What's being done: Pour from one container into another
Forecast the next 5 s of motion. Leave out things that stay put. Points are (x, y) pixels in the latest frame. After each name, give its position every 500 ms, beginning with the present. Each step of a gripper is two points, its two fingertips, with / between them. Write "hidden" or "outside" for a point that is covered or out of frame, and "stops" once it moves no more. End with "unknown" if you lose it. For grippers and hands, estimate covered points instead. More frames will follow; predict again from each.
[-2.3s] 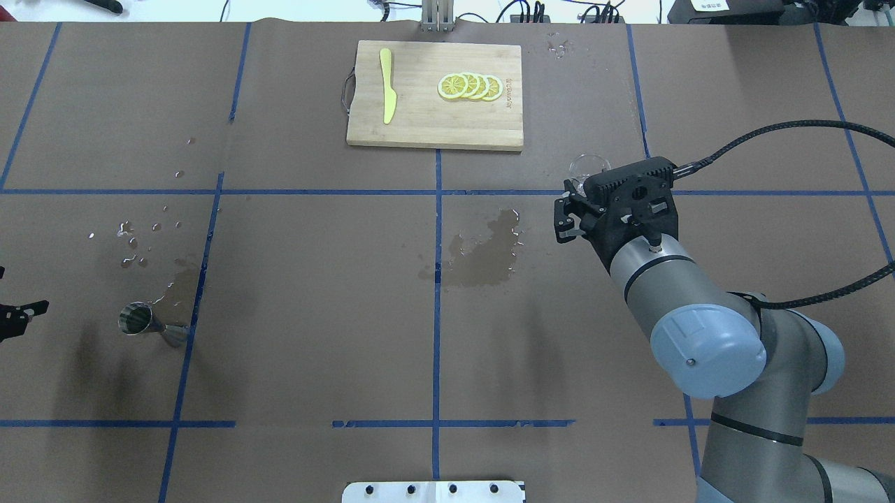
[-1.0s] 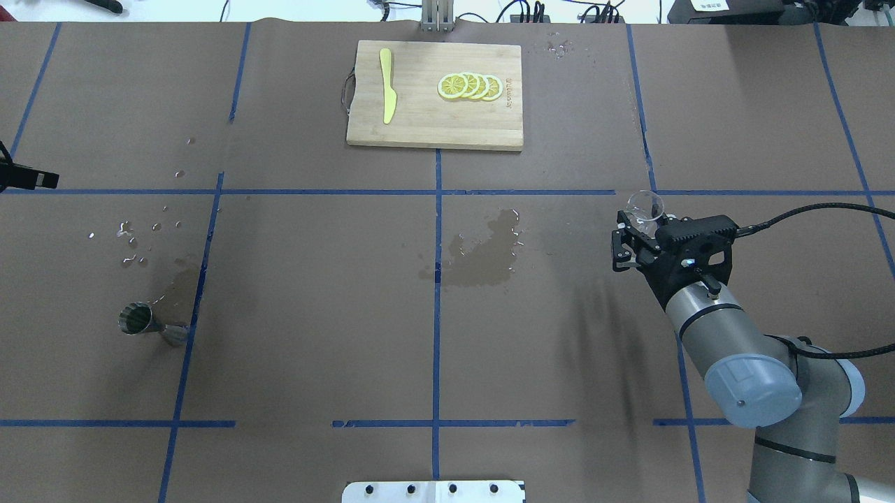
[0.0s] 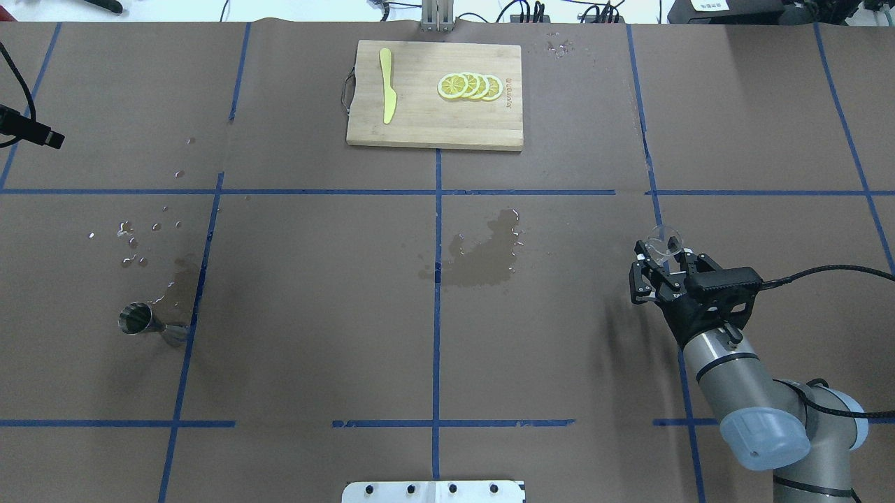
small clear glass cup: (661, 250) (659, 263) (658, 276) (661, 283) (662, 287) (663, 288) stops
robot's right gripper: (641, 242)/(670, 239) (638, 255)/(667, 251) (637, 272)/(665, 269) (641, 277)/(669, 273) (642, 279)/(671, 275) (643, 280)/(671, 277) (644, 281)/(671, 278) (643, 282)/(670, 280) (637, 286)/(676, 282) (632, 289)/(680, 285) (634, 291)/(684, 287)

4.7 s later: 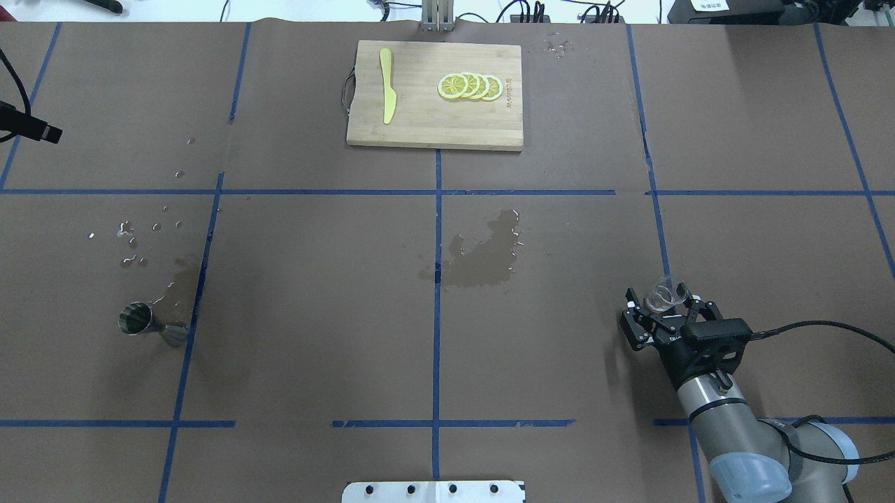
robot's left gripper: (9, 115)/(56, 136) (9, 115)/(56, 136) (8, 116)/(56, 136) outside/(47, 146) outside/(22, 160) outside outside outside outside outside outside
robot's right gripper: (632, 289)/(680, 285) (639, 293)/(689, 288) (676, 306)/(727, 299) (731, 323)/(780, 315) (835, 286)/(883, 277) outside outside outside outside outside outside

